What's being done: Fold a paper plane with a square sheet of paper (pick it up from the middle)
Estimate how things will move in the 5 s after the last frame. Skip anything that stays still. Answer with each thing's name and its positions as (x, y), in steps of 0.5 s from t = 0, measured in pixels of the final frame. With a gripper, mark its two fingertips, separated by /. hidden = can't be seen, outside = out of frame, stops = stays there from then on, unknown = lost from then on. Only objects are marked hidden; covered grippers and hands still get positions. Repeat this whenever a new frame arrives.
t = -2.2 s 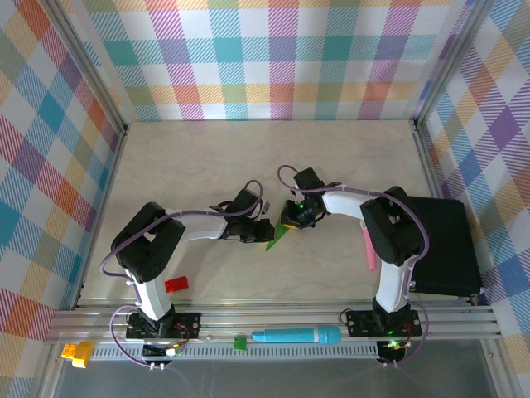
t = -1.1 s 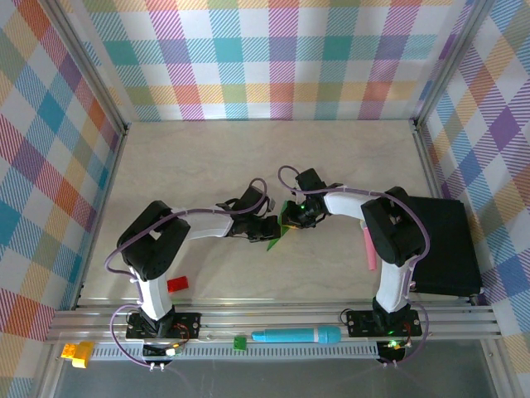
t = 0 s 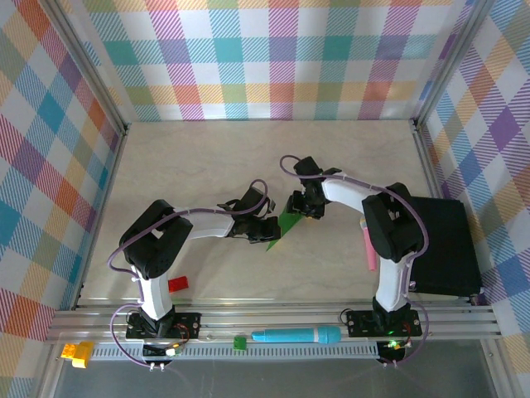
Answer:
robot's left gripper: (279, 237)/(279, 237) (279, 236)/(280, 236) (285, 228)/(286, 228) stops
robot's right gripper: (292, 212)/(307, 215) (298, 213)/(306, 215) (300, 214)/(306, 216) (300, 214)/(306, 216) (299, 213)/(306, 215) (296, 210)/(297, 211) (291, 218)/(291, 218) (295, 218)/(295, 218) (317, 200)/(317, 200) (295, 209)/(295, 209) (293, 220)/(293, 220)

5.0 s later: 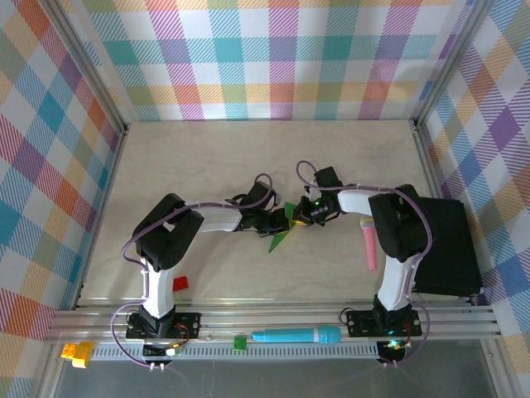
robot's left gripper: (289, 229)/(289, 229) (291, 229)/(291, 229) (286, 235)/(286, 235) (280, 243)/(280, 243) (276, 248)/(276, 248) (271, 255)/(271, 255) (256, 255)/(259, 255) (227, 228)/(248, 224) (212, 236)/(239, 231) (215, 238)/(243, 233) (216, 239)/(244, 234)
robot's right gripper: (293, 220)/(293, 220) (293, 220)/(293, 220) (293, 220)/(293, 220) (292, 220)/(292, 220) (292, 221)/(292, 221) (292, 221)/(292, 221) (292, 218)/(295, 219) (286, 212)/(301, 216) (281, 218)/(300, 225) (287, 217)/(305, 225) (291, 221)/(303, 226)

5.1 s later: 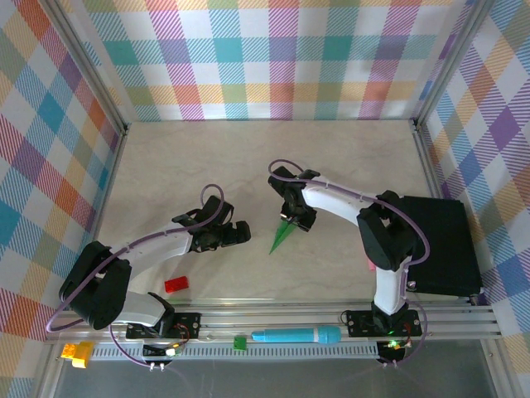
green paper plane: (287, 226) (273, 218) (259, 210) (261, 222) (262, 232) (263, 230) (263, 228) (265, 223) (266, 226) stops
robot's left gripper: (216, 239)/(244, 234) (215, 237)/(242, 231) (202, 225)/(226, 212) (215, 226)/(235, 213) (225, 229)/(243, 217) (244, 234)/(255, 228) (250, 228)/(250, 228) (248, 221)/(248, 221) (247, 226)/(247, 226) stops
robot's right gripper: (292, 221)/(302, 226) (300, 223)/(300, 223) (271, 202)/(271, 202) (261, 219)/(261, 219) (274, 227)/(274, 227) (274, 225)/(274, 225) (276, 224)/(276, 224) (283, 222)/(283, 222) (284, 224)/(284, 224) (278, 218)/(287, 221) (271, 233)/(280, 235)

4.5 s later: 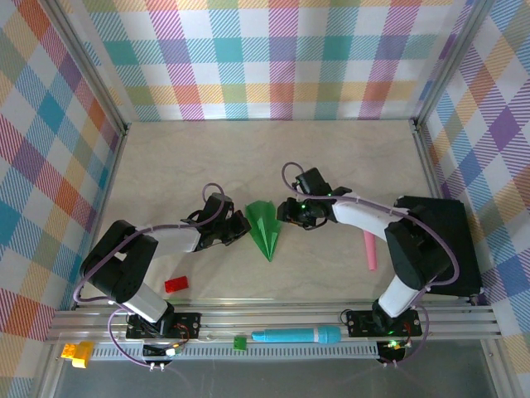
robot's right gripper: (278, 218)/(286, 221) (271, 233)/(280, 235) (270, 234)/(278, 236) (271, 233)/(278, 234) (268, 237)/(276, 239) (261, 242)/(270, 242) (257, 242)/(271, 242) (258, 241)/(272, 241) (262, 238)/(273, 238) (263, 237)/(274, 237) (267, 240)/(276, 240)

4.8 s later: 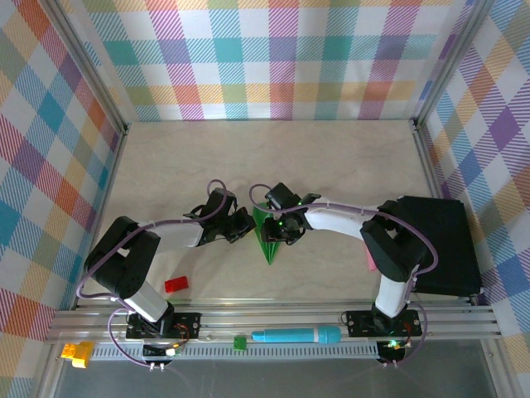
green paper plane: (267, 230) (269, 229) (271, 229) (273, 229) (275, 230) (278, 231) (278, 229) (277, 230) (277, 230) (279, 201) (280, 177)
robot's left gripper: (255, 225)/(255, 225) (253, 226)/(256, 224) (233, 229)/(246, 221) (221, 233)/(239, 224) (220, 234)/(241, 224) (216, 236)/(241, 224) (215, 236)/(240, 224) (215, 235)/(240, 223) (215, 236)/(240, 224) (212, 237)/(238, 225) (209, 234)/(235, 222)
robot's right gripper: (265, 239)/(275, 238) (267, 239)/(276, 238) (271, 240)/(278, 240) (272, 240)/(280, 240) (274, 241)/(279, 241) (278, 240)/(278, 240) (275, 235)/(277, 235) (275, 240)/(280, 240) (276, 242)/(279, 241) (276, 217)/(279, 217) (283, 184)/(285, 184)

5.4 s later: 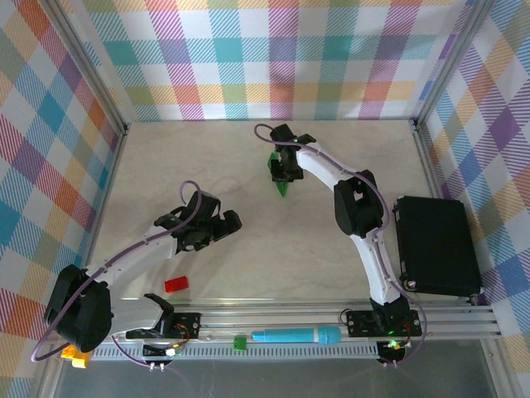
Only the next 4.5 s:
robot's left gripper: (209, 236)/(235, 224) (210, 238)/(236, 226) (209, 239)/(235, 227) (209, 240)/(235, 229) (209, 240)/(235, 229) (196, 214)/(224, 202) (162, 201)/(193, 193) (154, 206)/(184, 200) (164, 198)/(191, 195) (166, 196)/(194, 193)
robot's right gripper: (280, 180)/(282, 180) (280, 185)/(285, 184) (281, 184)/(288, 184) (282, 183)/(290, 183) (282, 182)/(291, 182) (282, 151)/(303, 154) (333, 173)/(364, 177) (356, 190)/(385, 192) (351, 191)/(380, 191) (349, 190)/(377, 189)

